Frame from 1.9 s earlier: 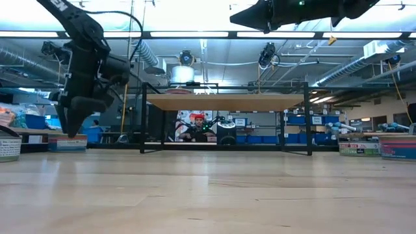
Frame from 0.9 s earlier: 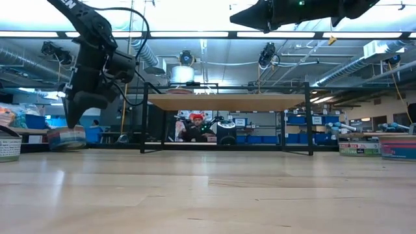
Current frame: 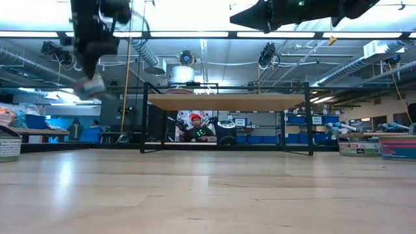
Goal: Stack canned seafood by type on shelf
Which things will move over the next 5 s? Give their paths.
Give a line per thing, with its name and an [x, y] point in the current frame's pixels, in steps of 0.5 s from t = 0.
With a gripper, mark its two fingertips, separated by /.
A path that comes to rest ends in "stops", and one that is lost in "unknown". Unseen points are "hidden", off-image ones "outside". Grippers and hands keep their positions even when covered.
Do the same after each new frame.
blue and pink seafood can: [90, 87] [127, 53] [159, 65] [171, 79] [170, 84] [169, 85] stops
robot's left gripper: [91, 78]/[91, 78] [126, 44]/[126, 44] [162, 51]/[162, 51] [166, 68]/[166, 68] [167, 74]/[167, 74] [167, 76]/[167, 76] [168, 76]/[168, 76] [170, 74]/[172, 75] [176, 75]/[176, 75] [184, 74]/[184, 74] [196, 45]/[196, 45]
robot's right gripper: [230, 20]/[230, 20] [230, 19]/[230, 19] [230, 19]/[230, 20] [230, 21]/[230, 21] [230, 20]/[230, 20] [230, 20]/[230, 20] [230, 20]/[230, 20] [230, 20]/[230, 20] [230, 22]/[230, 22] [231, 23]/[231, 23] [226, 43]/[226, 43]

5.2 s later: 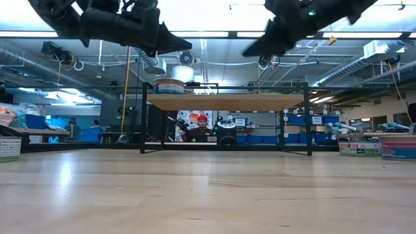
robot's left gripper: [192, 46]/[192, 46] [192, 30]/[192, 30] [192, 21]/[192, 21] [192, 24]/[192, 24] [192, 24]/[192, 24] [192, 26]/[191, 26] [192, 26]/[191, 26] [191, 27]/[191, 27] [191, 28]/[191, 27] [191, 30]/[191, 29] [190, 31]/[190, 31]
robot's right gripper: [245, 56]/[245, 56] [305, 65]/[305, 65] [404, 47]/[397, 57] outside outside outside outside outside outside outside outside

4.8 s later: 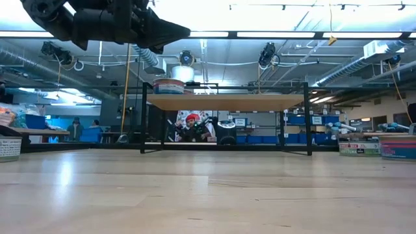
green Bumble Bee tuna can: hidden hidden hidden hidden [415, 157] [411, 157] [407, 157] [407, 157] [402, 157] [377, 156] [366, 156]
robot's left gripper: [191, 32]/[190, 32] [190, 32]/[190, 31] [191, 31]/[191, 31] [190, 34]/[190, 34] [189, 38]/[189, 38] [189, 38]/[189, 38] [189, 40]/[189, 40] [208, 68]/[208, 68] [265, 90]/[265, 89] [301, 124]/[304, 107] [297, 137]/[302, 115]
robot's right gripper: outside outside outside outside outside [404, 142]/[398, 142] outside outside outside outside [403, 134]/[402, 134]

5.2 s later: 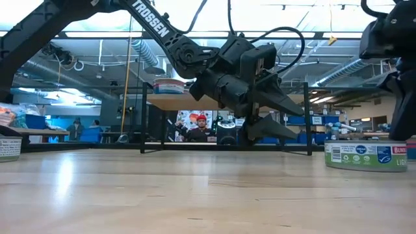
green Bumble Bee tuna can: [366, 156] [370, 157] [370, 157] [370, 157] [370, 157] [368, 157] [363, 155] [357, 149] [357, 146] [363, 152] [364, 155]
robot's left gripper: [297, 137]/[303, 115] [297, 137]/[303, 115] [301, 134]/[307, 110] [305, 139]/[311, 112] [305, 139]/[311, 112] [304, 139]/[310, 113] [301, 139]/[307, 113] [300, 137]/[303, 111] [311, 134]/[304, 116] [326, 142]/[320, 145] [317, 127]/[310, 131]
robot's right gripper: [398, 140]/[397, 140] [413, 152]/[412, 152] outside/[412, 125] outside outside/[405, 133] outside/[402, 150] [399, 152]/[397, 151] [379, 131]/[379, 131] [374, 126]/[374, 125] [373, 125]/[373, 124] [396, 132]/[385, 129]

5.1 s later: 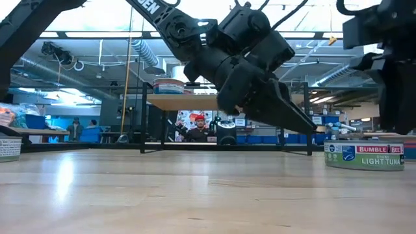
green Bumble Bee tuna can: [364, 155] [364, 155] [364, 155] [364, 155] [364, 155] [356, 154] [352, 147] [350, 135] [345, 136] [339, 136] [337, 135]
robot's left gripper: [315, 129]/[310, 131] [304, 118]/[306, 107] [304, 123]/[309, 107] [316, 140]/[325, 123] [320, 155]/[330, 140] [322, 153]/[332, 139] [327, 137]/[330, 127] [328, 109]/[328, 98] [337, 110]/[337, 99] [336, 109]/[335, 99] [321, 97]/[321, 96]
robot's right gripper: [403, 133]/[388, 129] [404, 129]/[393, 124] [395, 128]/[386, 125] [395, 128]/[386, 124] outside [390, 160]/[388, 160] [382, 158]/[380, 158] [386, 161]/[385, 160] [359, 155]/[358, 154] [358, 154]/[356, 153] [388, 153]/[386, 151]

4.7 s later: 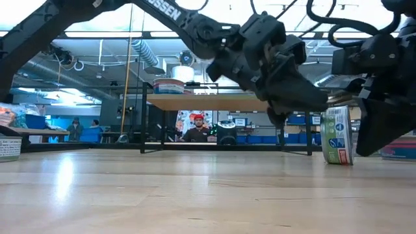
green Bumble Bee tuna can: [337, 136] [336, 135] [335, 135] [336, 135] [337, 135] [336, 135] [336, 135] [337, 135] [321, 112] [287, 80] [269, 83]
robot's left gripper: [326, 108]/[326, 101] [322, 85]/[322, 84] [290, 99]/[290, 95] [293, 113]/[300, 93] [292, 102]/[295, 89] [250, 99]/[248, 91] [239, 97]/[237, 90] [239, 96]/[236, 89] [239, 97]/[236, 90] [239, 88]/[234, 81] [239, 88]/[234, 80]
robot's right gripper: [363, 154]/[361, 153] [403, 136]/[397, 134] [380, 116]/[372, 111] [362, 116]/[358, 113] [364, 83]/[344, 77] [356, 96]/[321, 94] [350, 101]/[313, 101] [357, 125]/[323, 124] [330, 109]/[313, 108] [272, 50]/[275, 51] [255, 68]/[260, 72]

